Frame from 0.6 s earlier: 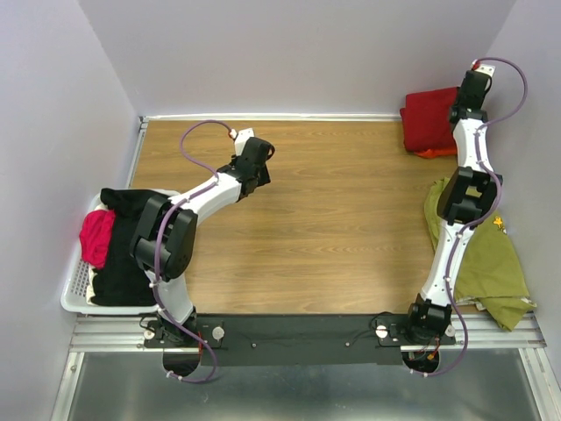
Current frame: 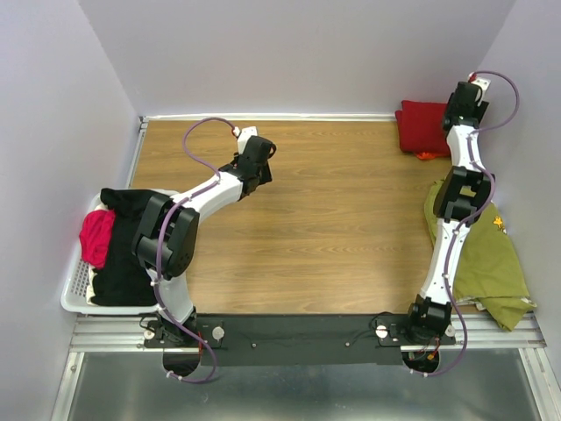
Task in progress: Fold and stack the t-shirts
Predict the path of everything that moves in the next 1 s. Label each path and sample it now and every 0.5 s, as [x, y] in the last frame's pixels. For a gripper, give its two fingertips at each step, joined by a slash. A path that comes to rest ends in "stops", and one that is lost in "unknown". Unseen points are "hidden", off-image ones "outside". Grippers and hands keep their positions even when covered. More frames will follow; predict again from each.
robot's left gripper: [254, 176]/[264, 174] [253, 175]/[265, 174] [238, 166]/[266, 164]
robot's right gripper: [453, 120]/[470, 126] [435, 91]/[455, 97] [360, 141]/[388, 141]

